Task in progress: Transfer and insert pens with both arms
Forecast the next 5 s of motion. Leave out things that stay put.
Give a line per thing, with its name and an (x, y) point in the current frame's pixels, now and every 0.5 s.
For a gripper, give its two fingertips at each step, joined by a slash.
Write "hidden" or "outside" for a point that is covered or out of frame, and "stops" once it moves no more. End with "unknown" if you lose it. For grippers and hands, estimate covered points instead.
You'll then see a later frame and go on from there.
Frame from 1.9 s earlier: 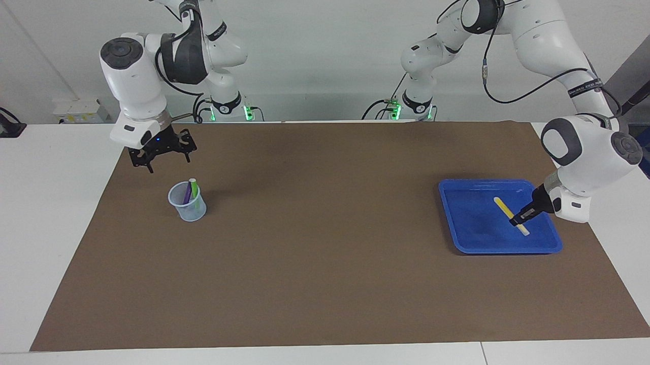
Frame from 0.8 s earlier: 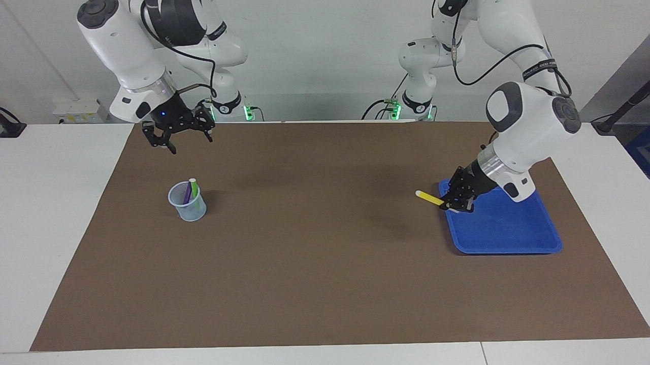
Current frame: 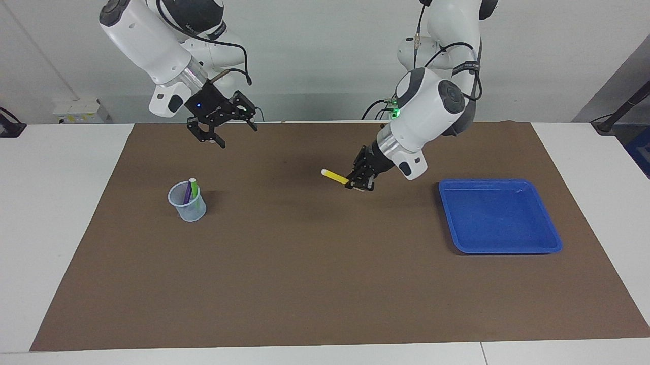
yellow pen: (343, 180) (319, 170) (299, 160) (295, 156) (294, 153) (292, 151) (290, 148) (289, 148) (289, 148) (287, 148) (283, 150)
robot's left gripper: (349, 188)/(349, 183) (323, 177)/(323, 172) (304, 167)/(305, 162) (300, 165)/(301, 161) (299, 160)/(299, 155) (296, 157)/(296, 153) (293, 155)/(293, 150) (293, 155)/(293, 151) (293, 155)/(293, 151) (293, 155)/(293, 151) (296, 162)/(297, 140)
robot's right gripper: (225, 146)/(255, 130) (242, 145)/(270, 127) (254, 147)/(282, 129) (257, 148)/(285, 130) (262, 150)/(287, 134) (267, 149)/(285, 138) (276, 149)/(285, 143) (275, 149)/(287, 142) (279, 148)/(285, 143) stops

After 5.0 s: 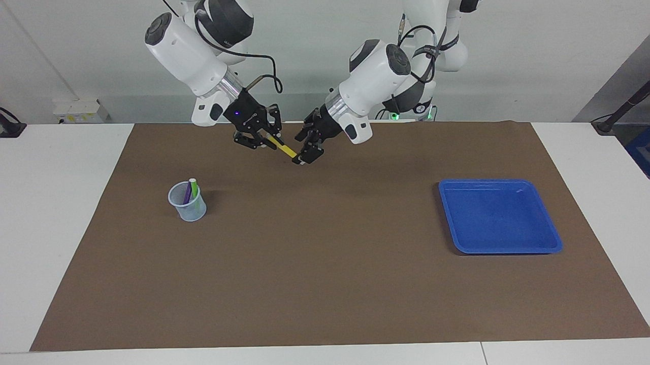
yellow pen: (285, 149) (258, 161) (225, 171) (197, 174) (180, 176) (178, 178) (179, 186) (181, 193) stops
robot's left gripper: (295, 162)/(297, 141) (321, 176)/(322, 152) (402, 195)/(403, 171) (447, 195)/(454, 173) (487, 195)/(491, 173) (498, 195)/(507, 176) (505, 180)/(527, 169) (494, 155)/(522, 148) (483, 140)/(512, 135) (478, 150)/(509, 147) (482, 151)/(512, 149)
robot's right gripper: (276, 149)/(282, 144) (249, 159)/(256, 155) (215, 168)/(223, 165) (187, 171)/(195, 169) (170, 170)/(178, 168) (167, 172)/(175, 170) (169, 179)/(177, 177) (172, 189)/(179, 186) (171, 194)/(178, 192) (163, 196)/(185, 188) (155, 195)/(187, 185)

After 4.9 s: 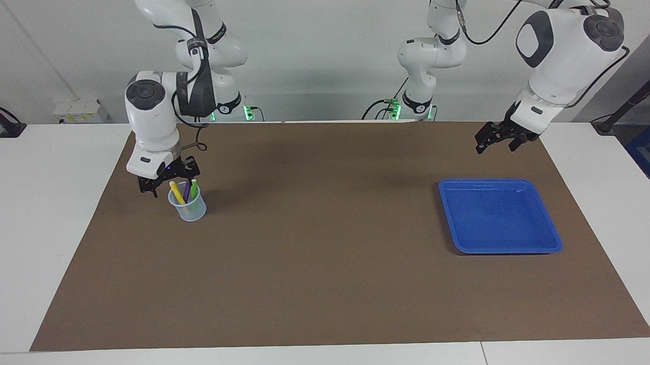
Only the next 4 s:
robot's right gripper: (156, 195)/(188, 185) (148, 188)/(182, 179) (142, 180)/(178, 171) (128, 174)/(168, 165) (120, 164)/(161, 156) (119, 153)/(160, 147) stops

